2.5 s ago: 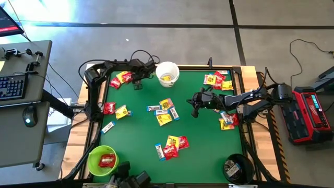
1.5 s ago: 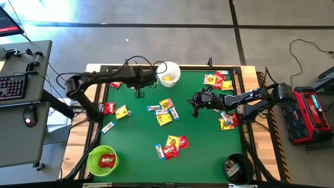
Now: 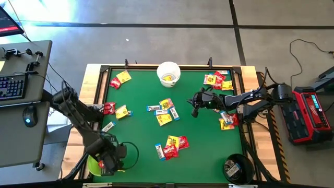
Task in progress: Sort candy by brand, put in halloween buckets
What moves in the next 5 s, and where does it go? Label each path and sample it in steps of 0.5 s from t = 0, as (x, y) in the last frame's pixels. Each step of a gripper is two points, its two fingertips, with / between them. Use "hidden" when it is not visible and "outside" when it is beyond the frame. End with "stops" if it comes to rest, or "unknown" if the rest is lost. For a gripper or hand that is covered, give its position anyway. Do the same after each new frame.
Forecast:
red candy packet: (170, 152) (170, 152) (170, 152) (170, 152) (170, 152) (170, 152) (170, 152) (170, 152) (170, 152) (168, 151) (158, 151)
robot's left gripper: (112, 159)/(112, 159) (115, 160)/(115, 160) (112, 156)/(112, 160) (124, 145)/(124, 145) (155, 135)/(154, 136) (168, 139)/(166, 144) (172, 146)/(170, 152) (170, 144)/(170, 149) (170, 145)/(170, 149) (169, 148)/(169, 148) (157, 147)/(157, 147)
robot's right gripper: (186, 100)/(186, 100) (186, 100)/(186, 100) (185, 102)/(186, 99) (185, 103)/(185, 103) (186, 109)/(186, 109) stops

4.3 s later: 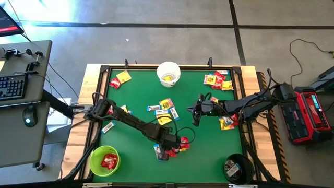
red candy packet: (170, 151) (166, 150) (148, 152) (130, 155) (114, 157) (113, 158) (113, 158) hidden hidden (109, 160) (109, 160)
robot's left gripper: (170, 147)/(170, 147) (165, 146)/(165, 146) (141, 148)/(141, 148) (118, 157)/(118, 157) (108, 149)/(108, 149) (107, 154)/(107, 154) (105, 154)/(105, 156) (111, 151)/(112, 154) (136, 142)/(136, 142) (162, 140)/(162, 140) (173, 123)/(173, 123)

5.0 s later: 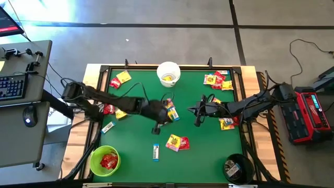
red candy packet: (109, 108) (109, 108) (109, 108) (109, 108) (109, 108) (109, 108) (109, 108) (110, 108) (114, 106) (117, 105) (117, 105)
robot's left gripper: (172, 121)/(172, 121) (173, 118)/(173, 118) (167, 120)/(167, 120) (139, 113)/(139, 113) (119, 111)/(119, 116) (112, 111)/(113, 116) (112, 109)/(115, 113) (114, 111)/(114, 111) (120, 108)/(120, 108) (122, 107)/(122, 107) (117, 107)/(118, 111)

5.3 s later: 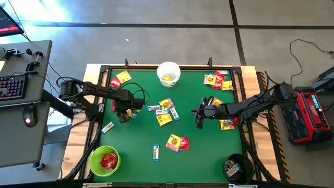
robot's left gripper: (118, 109)/(119, 113) (118, 106)/(119, 108) (116, 101)/(116, 101) (126, 99)/(126, 99) (126, 115)/(126, 115) (125, 99)/(126, 101) (118, 96)/(122, 99) (117, 100)/(121, 103) (116, 103)/(120, 105) (118, 103)/(118, 103) (123, 103)/(123, 103)

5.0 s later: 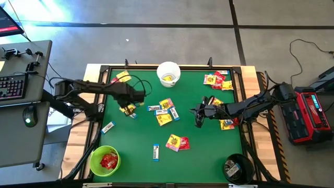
red candy packet: hidden hidden hidden (130, 134) (113, 151) (109, 160) (112, 159) (110, 156) hidden hidden (105, 158)
robot's left gripper: (123, 103)/(123, 103) (129, 110)/(129, 110) (127, 119)/(127, 120) (123, 138)/(123, 138) (102, 159)/(102, 159) (103, 159)/(103, 159) (107, 162)/(107, 162) (105, 162)/(105, 162) (103, 160)/(103, 163) (109, 153)/(109, 153) (122, 138)/(122, 138)

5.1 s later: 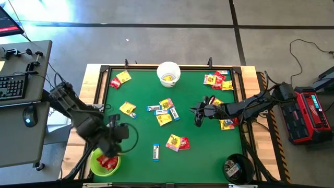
red candy packet: (218, 84) (218, 84) (218, 84) (218, 84) (218, 84) hidden hidden (204, 95) (199, 102) (193, 111) hidden
robot's left gripper: (125, 135)/(125, 135) (144, 122)/(144, 122) (158, 114)/(158, 114) (169, 115)/(169, 115) (173, 114)/(173, 114) (173, 117)/(173, 117) (173, 119)/(173, 119) (171, 118)/(171, 118) (159, 120)/(159, 120) (153, 119)/(153, 119) (153, 120)/(153, 120)
robot's right gripper: (189, 110)/(190, 108) (191, 109)/(191, 108) (189, 112)/(190, 110) (200, 97)/(204, 93) (211, 91)/(215, 87) (212, 89)/(217, 86) (214, 87)/(214, 87) (207, 95)/(207, 95) (191, 108)/(191, 108) (192, 114)/(195, 110) (189, 112)/(192, 106)

